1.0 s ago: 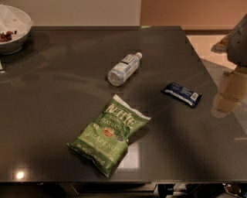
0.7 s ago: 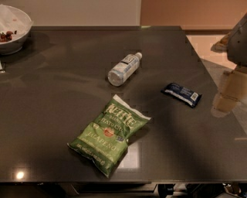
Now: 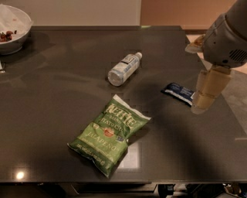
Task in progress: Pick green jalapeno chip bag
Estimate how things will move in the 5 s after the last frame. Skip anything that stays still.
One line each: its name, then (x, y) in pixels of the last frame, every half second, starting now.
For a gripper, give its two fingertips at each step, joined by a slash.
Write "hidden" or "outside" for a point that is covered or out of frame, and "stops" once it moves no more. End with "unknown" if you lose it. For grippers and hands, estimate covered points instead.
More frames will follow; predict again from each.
green jalapeno chip bag: (108, 134) (108, 134) (108, 134) (108, 134) (108, 134) (108, 134) (109, 129) (111, 124) (114, 122) (118, 111) (121, 96)
robot gripper: (186, 49)/(196, 112) (156, 57)/(171, 117) (130, 70)/(150, 129) (121, 80)/(144, 139) (113, 91)/(137, 148) (108, 100)/(131, 152) (111, 108)/(125, 139) (115, 111)/(122, 127) (119, 108)/(123, 121) (124, 96)/(127, 109) (129, 80)/(132, 94)

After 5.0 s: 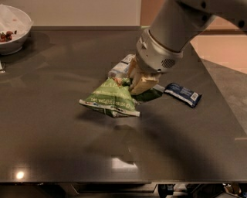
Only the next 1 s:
green jalapeno chip bag: (121, 96) (124, 78) (127, 63)
robot gripper: (129, 80)/(132, 94) (134, 61)/(138, 77) (137, 46)/(142, 63)

